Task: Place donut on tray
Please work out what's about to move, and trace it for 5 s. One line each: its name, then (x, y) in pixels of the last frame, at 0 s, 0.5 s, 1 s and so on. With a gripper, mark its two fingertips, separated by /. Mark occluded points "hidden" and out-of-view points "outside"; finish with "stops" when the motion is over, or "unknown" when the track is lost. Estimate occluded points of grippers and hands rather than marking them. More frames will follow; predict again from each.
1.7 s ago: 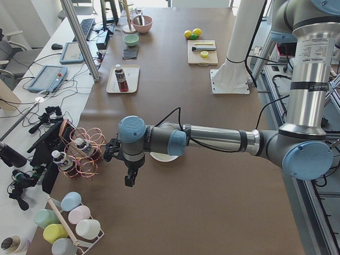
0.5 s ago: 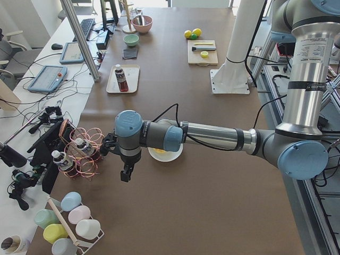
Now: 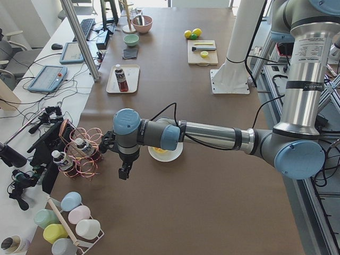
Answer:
robot's left gripper: (126, 177)/(135, 159) (128, 178)/(136, 160) (128, 177)/(136, 159) (129, 178)/(137, 160) (129, 178)/(137, 159) (128, 176)/(137, 158) (129, 171)/(136, 153) (134, 155)/(138, 138) (151, 154)/(153, 138) (158, 159)/(160, 143) (159, 163)/(161, 148)
robot's right gripper: (164, 2)/outside (165, 2)/outside (165, 2)/outside (165, 2)/outside (165, 2)/outside (165, 2)/outside (165, 2)/outside (165, 2)/outside (165, 2)/outside (159, 7)/(160, 4) (154, 15)/(154, 12)

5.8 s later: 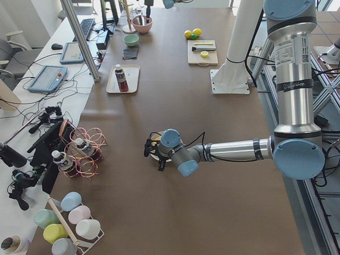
white plate: (165, 146) (165, 135) (164, 123) (163, 112) (160, 94) (157, 76) (155, 63) (157, 59) (159, 55) stops
yellow glazed donut: (160, 143) hidden hidden hidden hidden hidden (153, 64) (155, 60) (158, 56) stops
robot's left gripper: (160, 168)/(162, 154) (162, 165)/(164, 155) (163, 154)/(163, 153) (158, 125)/(158, 124) (155, 95)/(155, 94) (159, 79)/(158, 78) (161, 69)/(161, 69) (163, 65)/(162, 65) (165, 62)/(165, 61) stops
robot's right gripper: (146, 24)/(147, 22) (144, 25)/(144, 23) (143, 25)/(144, 23) (143, 26)/(144, 24) (147, 28)/(148, 28) (151, 32)/(153, 32) (157, 37)/(159, 37) (161, 41)/(163, 41) (162, 42)/(164, 42) (163, 43)/(165, 43) (165, 45)/(165, 45)

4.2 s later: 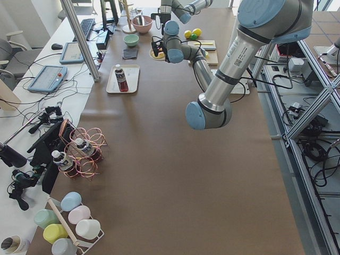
white plate: (159, 54) (160, 54) (160, 54) (160, 53) (160, 51) (159, 50) (158, 50) (154, 52) (151, 53) (140, 56) (129, 60)
yellow glazed donut: (158, 54) (159, 54) (159, 54) (160, 53) (159, 51) (157, 50) (155, 50) (151, 51) (147, 53) (137, 56) (127, 59)
robot's left gripper: (166, 62)/(166, 61) (167, 62)/(166, 61) (167, 62)/(167, 61) (167, 61)/(167, 61) (167, 64)/(165, 58) (168, 65)/(165, 54) (169, 64)/(166, 52) (168, 65)/(165, 53) (166, 70)/(162, 58) (156, 88)/(155, 75) (150, 115)/(151, 101)
robot's right gripper: (163, 42)/(164, 43) (164, 44)/(165, 44) (165, 45)/(165, 45) (165, 44)/(165, 44) (165, 44)/(165, 44) (164, 44)/(164, 44) (164, 46)/(164, 46) (161, 47)/(161, 47) (155, 46)/(155, 46) (144, 45)/(144, 45) (132, 50)/(133, 50)

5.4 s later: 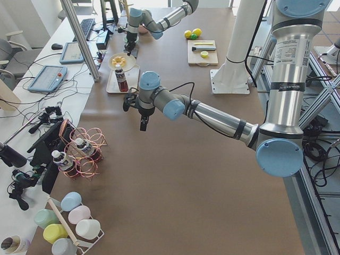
white plate: (122, 62) (123, 67) (124, 71) (125, 74) stops
yellow glazed donut: (119, 61) (121, 65) (122, 69) (123, 72) stops
robot's left gripper: (143, 130)/(146, 116) (137, 139)/(141, 124) (137, 150)/(141, 134) (134, 163)/(140, 146) (138, 177)/(144, 159) (142, 183)/(147, 164) (141, 190)/(146, 171) (141, 189)/(146, 170) (140, 187)/(145, 168) (142, 180)/(147, 161) (141, 178)/(146, 159)
robot's right gripper: (127, 56)/(128, 56) (127, 62)/(128, 62) (126, 62)/(127, 61) (124, 53)/(129, 50) (134, 36)/(137, 32) (153, 17)/(152, 11) (164, 6)/(162, 1) (170, 2)/outside stops

